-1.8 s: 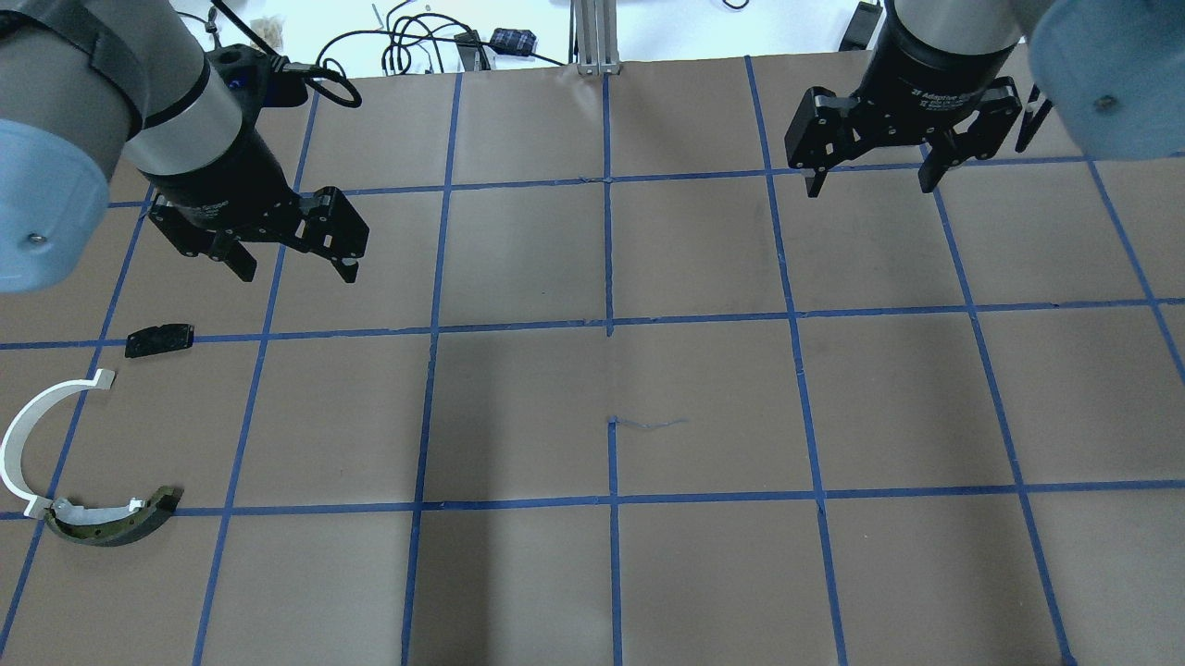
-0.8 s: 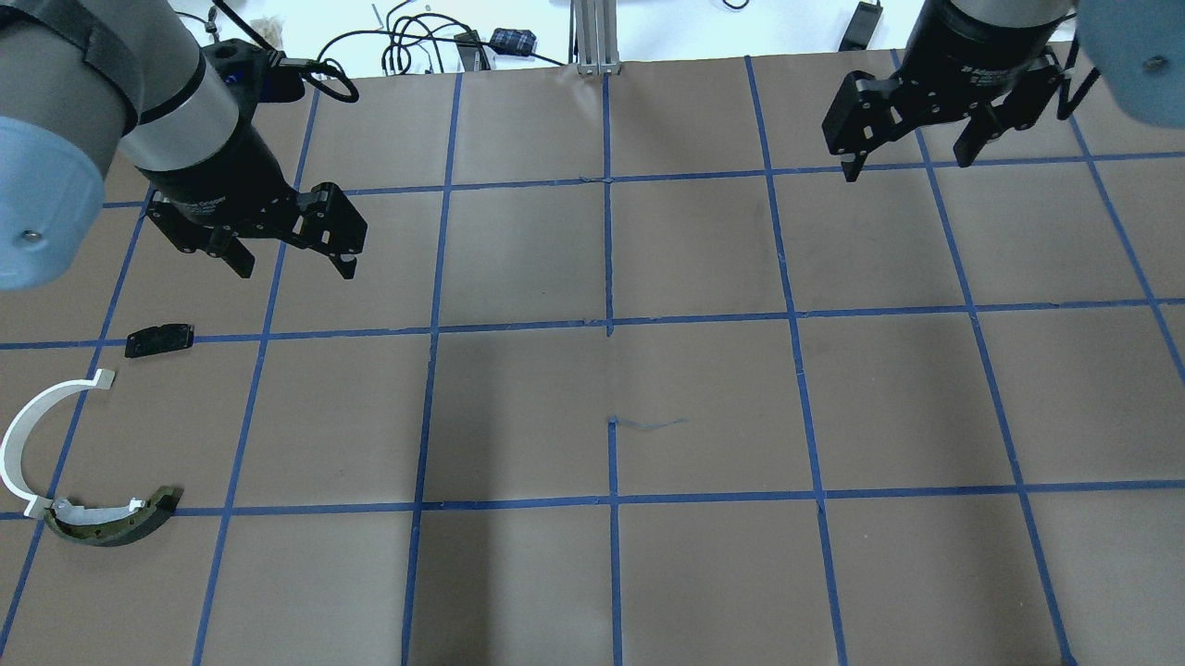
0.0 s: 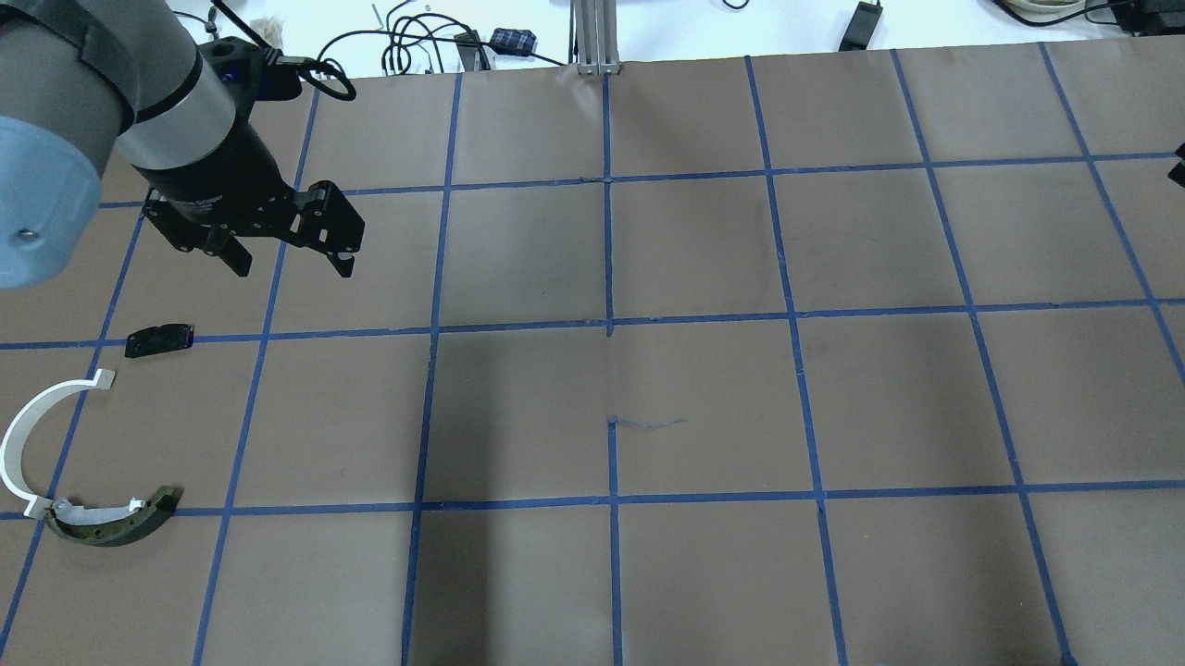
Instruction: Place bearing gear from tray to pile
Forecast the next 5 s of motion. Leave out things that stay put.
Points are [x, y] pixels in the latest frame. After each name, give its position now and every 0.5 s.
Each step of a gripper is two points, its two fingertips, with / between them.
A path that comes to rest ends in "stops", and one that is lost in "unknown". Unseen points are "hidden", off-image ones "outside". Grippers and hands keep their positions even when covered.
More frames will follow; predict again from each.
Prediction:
robot's right gripper: outside outside outside outside outside outside outside outside outside [1169, 244]/[1182, 228] [904, 238]/[924, 225]

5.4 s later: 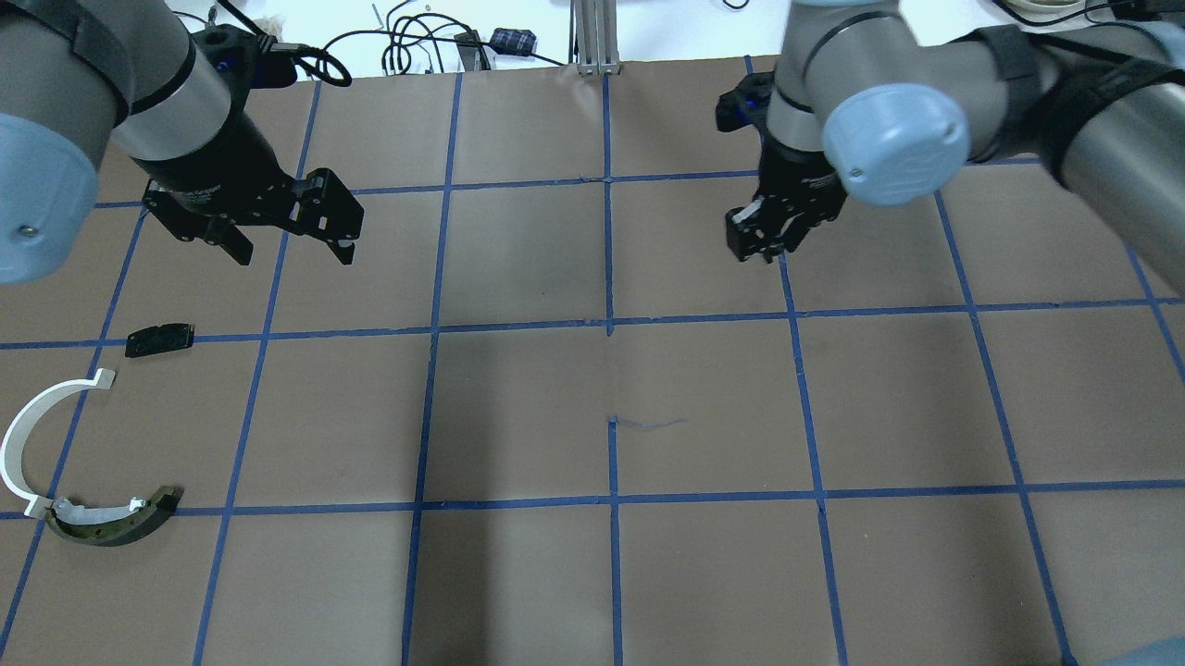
robot's left gripper: [255, 260]/[348, 259] [253, 260]/[345, 259] [254, 260]/[344, 258] [289, 265]/[374, 262] [419, 276]/[497, 280] [505, 302]/[574, 311] [523, 326]/[587, 336] [530, 348]/[589, 358] [537, 355]/[583, 363] [545, 358]/[575, 363] [545, 347]/[561, 349]
robot's right gripper: [708, 280]/[730, 273] [603, 323]/[624, 318] [613, 294]/[668, 280] [820, 222]/[888, 195] [1115, 216]/[1171, 171] outside outside outside outside outside outside

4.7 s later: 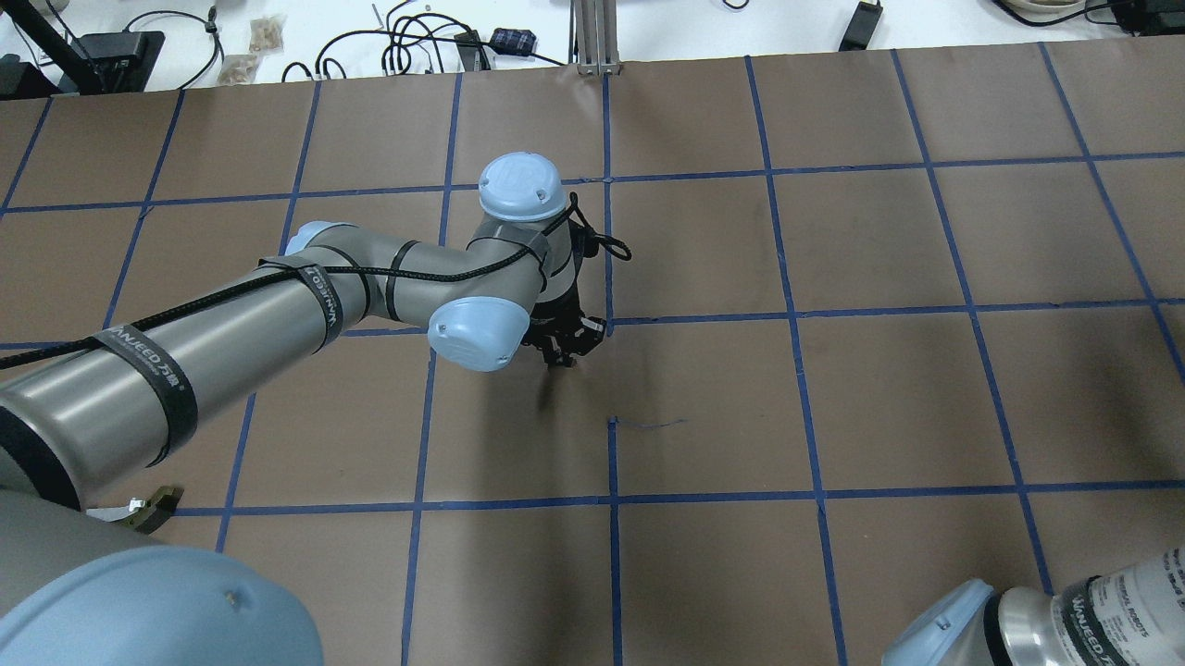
small black bearing gear: [565, 359] [521, 331] [364, 271] hidden [111, 409] [119, 417] [122, 420] [122, 420] [122, 420] [122, 420] hidden
robot's left gripper: [552, 357]/[568, 360] [510, 316]/[527, 317] [315, 264]/[331, 265] [127, 338]/[143, 337] [105, 411]/[120, 409] [113, 418]/[127, 416] [91, 406]/[138, 401] [106, 331]/[166, 331] [276, 267]/[342, 271] [422, 277]/[488, 285] [510, 294]/[574, 301]
robot's right gripper: outside outside outside [1168, 298]/[1180, 285] [945, 292]/[961, 282] [739, 321]/[757, 316] [623, 335]/[640, 333] [612, 334]/[632, 331] [614, 277]/[686, 265] [731, 183]/[822, 166] [797, 187]/[897, 172]

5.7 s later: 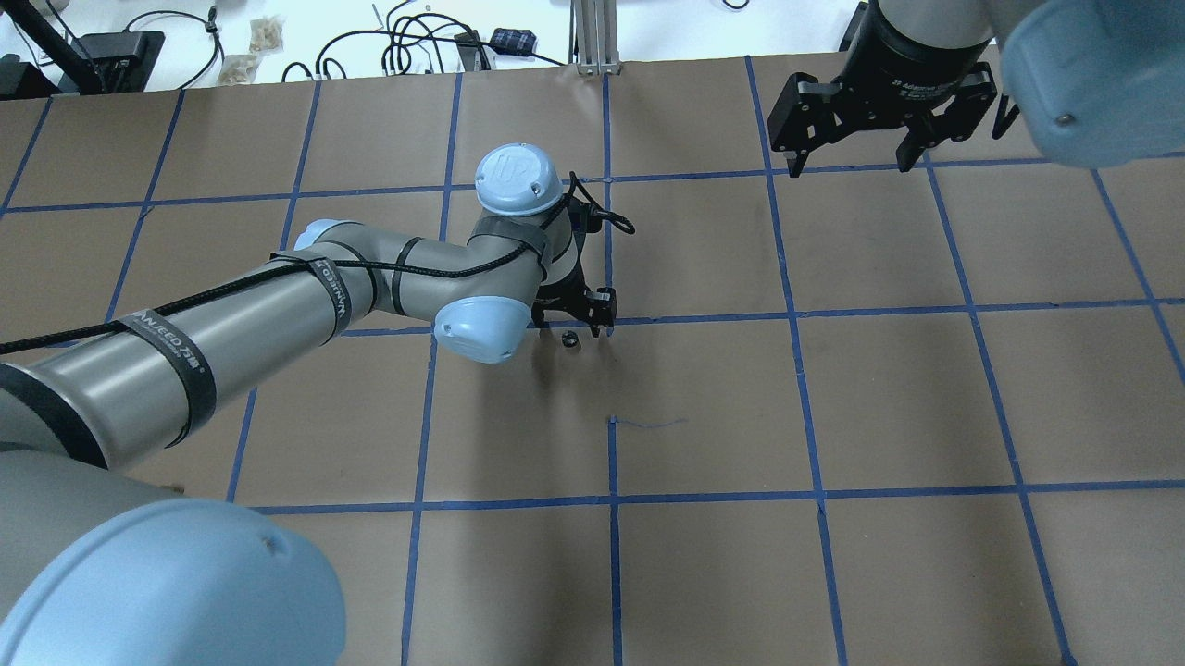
small black bearing gear: [570, 339] [570, 339] [570, 339] [570, 339] [567, 335] [454, 288] [316, 290] [196, 340] [126, 379] [131, 400] [136, 412]
robot's left gripper: [543, 322]/[596, 329] [547, 330]/[593, 338] [548, 336]/[589, 342] [553, 335]/[587, 341] [561, 336]/[577, 338] [466, 287]/[483, 288] [264, 271]/[281, 270] [152, 339]/[169, 338] [109, 391]/[125, 389] [121, 410]/[136, 409] [129, 416]/[144, 415]

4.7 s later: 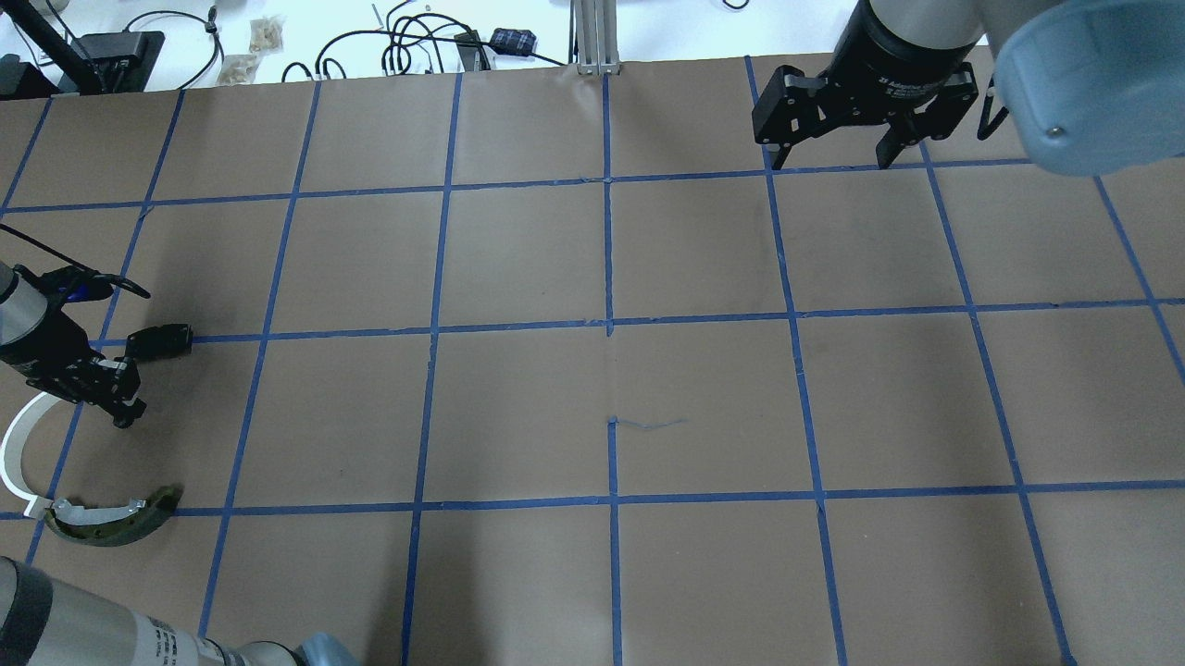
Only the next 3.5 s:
robot's left gripper: [127, 414]/[142, 413] [129, 417]/[144, 416] [101, 409]/[152, 406] [90, 321]/[157, 318] [109, 223]/[194, 219] [222, 211]/[314, 210] [242, 229]/[336, 229] [250, 239]/[343, 238]

